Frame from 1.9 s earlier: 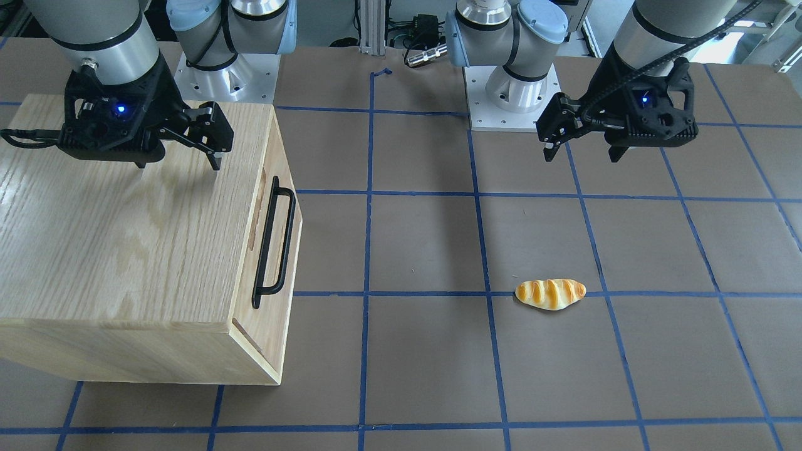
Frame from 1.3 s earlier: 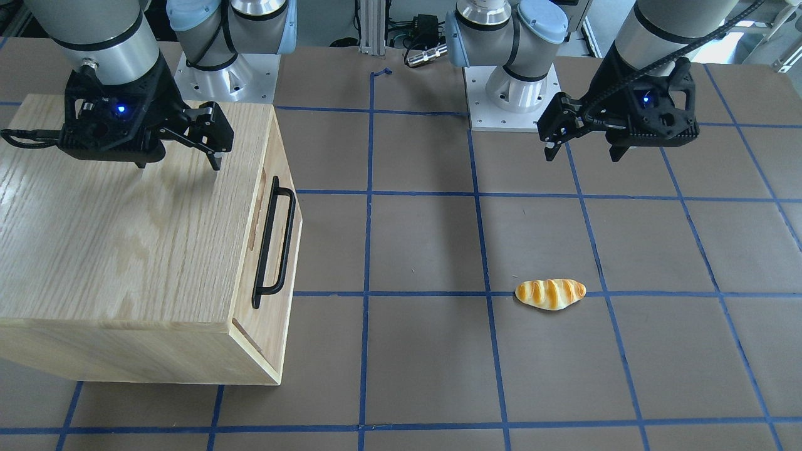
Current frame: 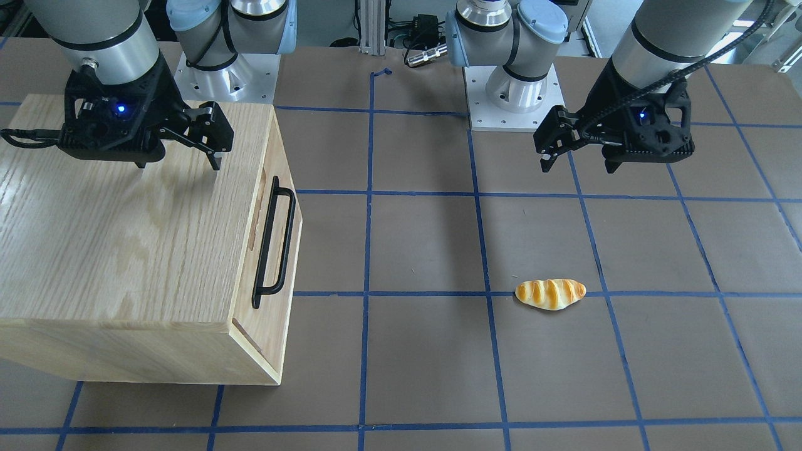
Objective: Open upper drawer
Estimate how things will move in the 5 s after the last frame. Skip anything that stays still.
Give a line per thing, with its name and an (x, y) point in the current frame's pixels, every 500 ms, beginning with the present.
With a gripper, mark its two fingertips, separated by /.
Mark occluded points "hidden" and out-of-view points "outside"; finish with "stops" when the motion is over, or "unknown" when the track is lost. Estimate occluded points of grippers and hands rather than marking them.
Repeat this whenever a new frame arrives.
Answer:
robot's left gripper: (605, 168)/(546, 168) (593, 173)/(534, 171) (563, 188)/(504, 186) (487, 205)/(429, 205) (424, 222)/(366, 221) (375, 236)/(318, 233) (351, 238)/(293, 234) (344, 240)/(286, 235) (341, 240)/(282, 233) (337, 248)/(279, 239) (337, 253)/(280, 242)

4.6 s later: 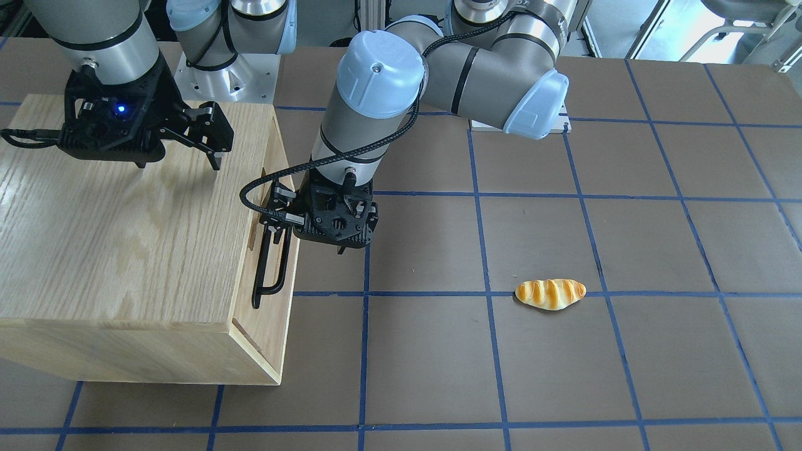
wooden upper drawer with black handle: (264, 236) (265, 236) (266, 236) (268, 236) (272, 236) (277, 236) (282, 236) (287, 236) (293, 236) stops
robot's left gripper: (337, 249)/(279, 240) (337, 254)/(280, 243) (340, 258)/(282, 245) (346, 260)/(288, 248) (354, 257)/(296, 244) (369, 258)/(311, 246) (384, 264)/(326, 252) (401, 266)/(343, 254) (413, 266)/(355, 255) (411, 263)/(352, 251) (405, 264)/(347, 253)

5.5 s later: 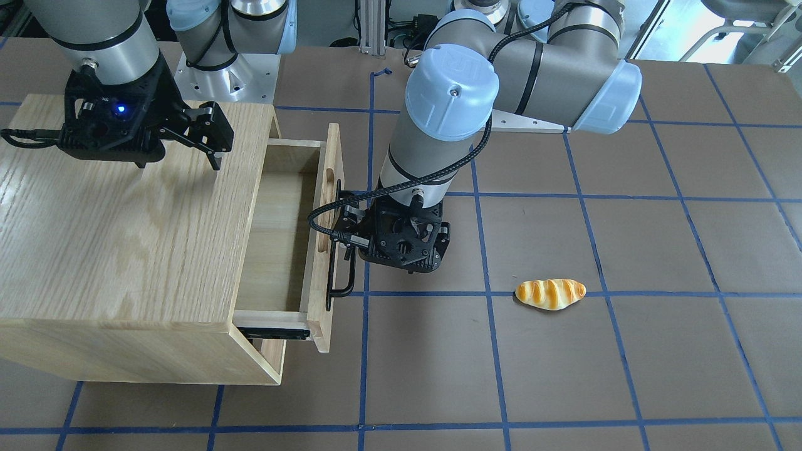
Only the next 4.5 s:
wooden upper drawer with black handle: (294, 236) (298, 236) (301, 236) (305, 236) (309, 236) (312, 236) stops
robot's left gripper: (408, 268)/(350, 256) (415, 270)/(358, 260) (421, 272)/(363, 262) (429, 274)/(371, 264) (445, 272)/(386, 263) (450, 272)/(392, 262) (453, 270)/(395, 260) (458, 267)/(399, 257) (483, 240)/(421, 232) (566, 220)/(503, 221)

